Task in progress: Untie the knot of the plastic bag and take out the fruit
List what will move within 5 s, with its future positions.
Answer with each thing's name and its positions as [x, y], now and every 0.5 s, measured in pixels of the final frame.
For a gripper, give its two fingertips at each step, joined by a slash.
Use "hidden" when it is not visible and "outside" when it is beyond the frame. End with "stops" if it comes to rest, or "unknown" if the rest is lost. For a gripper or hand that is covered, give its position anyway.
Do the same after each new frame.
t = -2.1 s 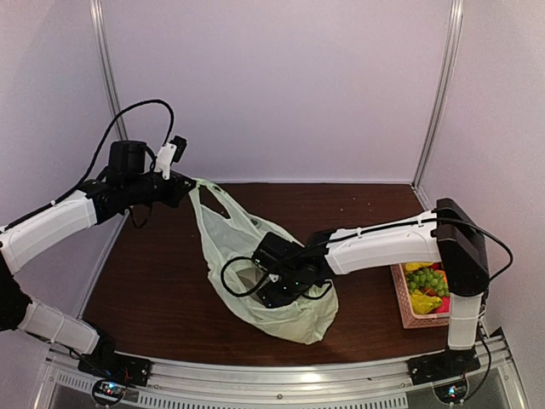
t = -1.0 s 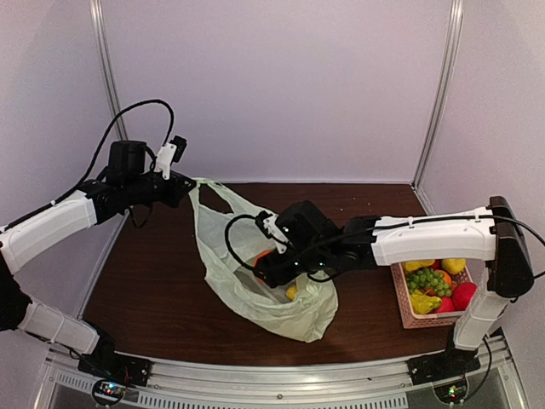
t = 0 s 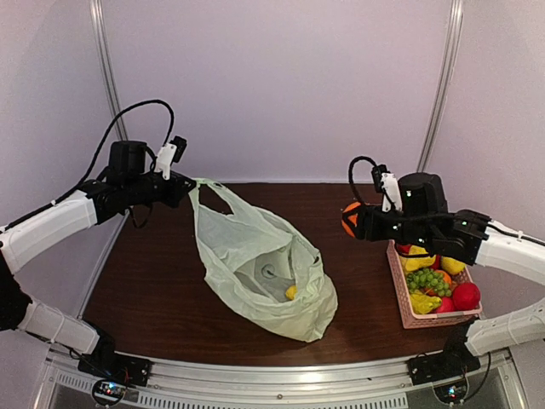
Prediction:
orange: [355, 220] [423, 250] [447, 251] [444, 246] [440, 246] [439, 247] [439, 247] [439, 247] hidden hidden hidden
robot's right gripper: [345, 216]/[367, 216] [414, 240]/[435, 247] [441, 239]/[461, 249] [438, 234]/[457, 245] [434, 231]/[458, 245] [433, 230]/[460, 245] [434, 223]/[461, 237] [392, 219]/[413, 221] [316, 242]/[341, 232] [305, 260]/[326, 254] [291, 224]/[291, 224]

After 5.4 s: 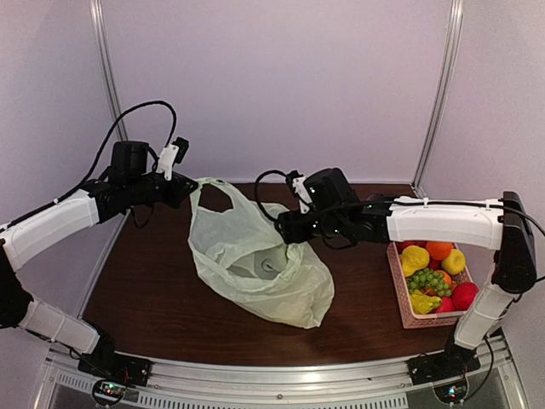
pale green plastic bag: [259, 261] [259, 262] [258, 263] [259, 263] [264, 264] [270, 265] [270, 274] [262, 282] [260, 276] [260, 262] [262, 248]
robot's right gripper: [275, 226]/[299, 218] [246, 239]/[269, 227] [255, 263]/[276, 251] [253, 280]/[276, 266] [256, 291]/[277, 273] [281, 302]/[304, 283] [282, 318]/[308, 301] [272, 334]/[297, 319] [277, 307]/[294, 297] [263, 252]/[282, 247] [285, 218]/[305, 217]

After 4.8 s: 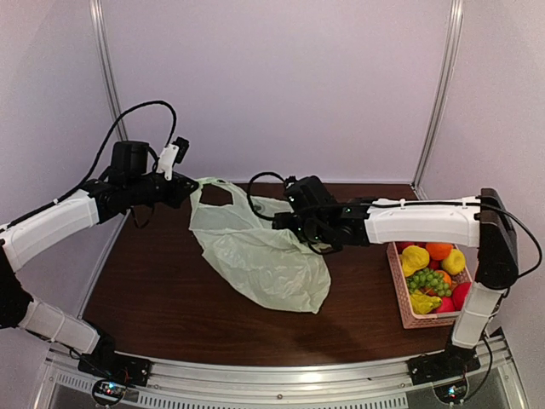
pale green plastic bag: [261, 249] [263, 245] [263, 245] [263, 248] [262, 251] [263, 252] [264, 254] [255, 253] [251, 261] [247, 264] [243, 271]
plump yellow fruit: hidden hidden hidden hidden hidden hidden hidden [278, 261] [275, 275] [264, 283] [258, 295]
robot's left gripper: [197, 185]/[197, 185] [186, 183]/[186, 183] [188, 183]/[188, 183] [186, 167]/[205, 179] [233, 182]/[249, 204] [254, 213]/[269, 238] [250, 223]/[250, 223] [212, 203]/[212, 203] [208, 214]/[208, 214] [209, 214]/[209, 214] [204, 201]/[204, 201]
robot's right gripper: [273, 227]/[293, 225] [314, 210]/[334, 212] [306, 200]/[326, 202] [314, 228]/[346, 228] [298, 245]/[325, 244] [296, 244]/[322, 243] [305, 245]/[322, 244] [331, 266]/[335, 265] [301, 224]/[326, 219] [241, 262]/[262, 252] [261, 339]/[280, 323]

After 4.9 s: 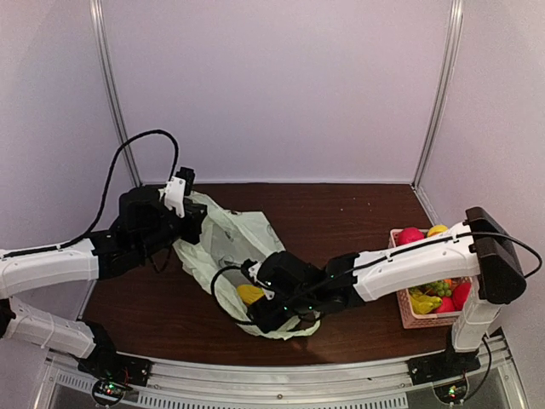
pale green plastic bag: [243, 270] [244, 276] [245, 272] [245, 271] [246, 267] [248, 269] [249, 269] [244, 268] [246, 271] [254, 255] [253, 265]
plump yellow fruit: [255, 296] [268, 295] [268, 298] [268, 298] [271, 292] [271, 293] [269, 283] [257, 249] [277, 245] [330, 229] [325, 253]
robot's left gripper: [206, 207]/[207, 207] [208, 203]/[208, 203] [213, 216]/[213, 216] [218, 217]/[218, 217] [214, 214]/[214, 214] [214, 214]/[214, 214] [215, 215]/[215, 215] [215, 223]/[215, 223] [200, 222]/[200, 222] [191, 219]/[191, 219] [202, 222]/[202, 222]
robot's right gripper: [248, 318]/[267, 304] [271, 340]/[293, 326] [243, 297]/[263, 286] [243, 289]/[262, 280] [261, 281]/[282, 271] [262, 297]/[287, 284] [266, 293]/[285, 285] [244, 257]/[259, 249] [264, 249]/[275, 242] [317, 228]/[328, 227] [317, 251]/[334, 248]

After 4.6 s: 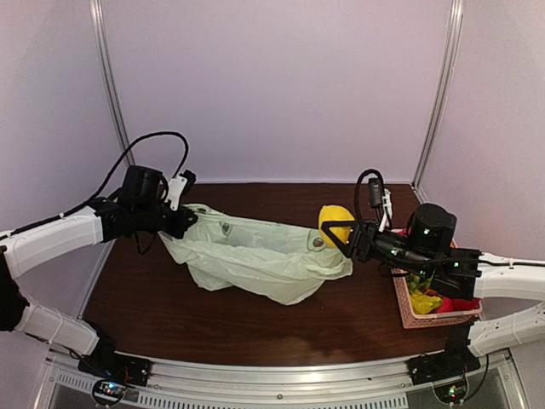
pale green plastic bag: [256, 254] [252, 269] [249, 279] stops
plump yellow fruit: [336, 226] [320, 264] [311, 289] [314, 291] [313, 286] [322, 276] [400, 259] [426, 270] [425, 281] [422, 287] [422, 287]
robot's left gripper: [194, 218]/[194, 218] [208, 227]/[208, 227] [210, 233]/[210, 233] stops
robot's right gripper: [324, 225]/[336, 225] [304, 279]/[321, 273] [287, 293]/[314, 280] [292, 283]/[321, 269] [296, 289]/[317, 278] [305, 271]/[324, 263] [389, 241]/[409, 243] [419, 256]/[437, 262] [416, 266]/[437, 274] [413, 264]/[441, 275] [384, 238]/[409, 244]

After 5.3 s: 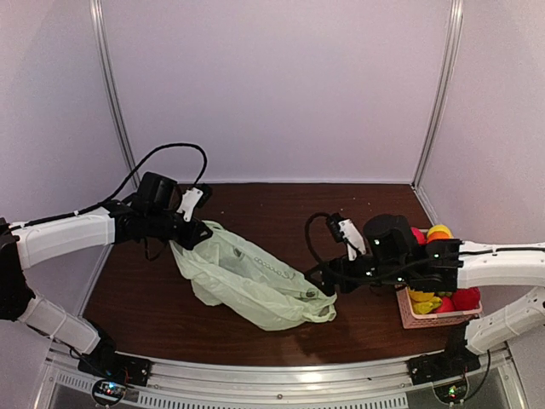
pale green plastic bag: [250, 279] [250, 280] [248, 283] [244, 293] [245, 293] [249, 294] [251, 293] [252, 292] [252, 292] [253, 292] [257, 278]
elongated yellow fruit: hidden hidden hidden [254, 301] [257, 306] [256, 304] [259, 301] [260, 301] [259, 299] [258, 296] [263, 268]
robot's right gripper: [305, 275]/[330, 264] [245, 306]/[265, 291] [246, 315]/[246, 315] [236, 355]/[236, 355] [233, 346]/[241, 333] [235, 308]/[242, 301] [250, 299]/[259, 294] [249, 299]/[260, 290] [248, 306]/[261, 296] [251, 305]/[261, 297] [256, 275]/[267, 268]

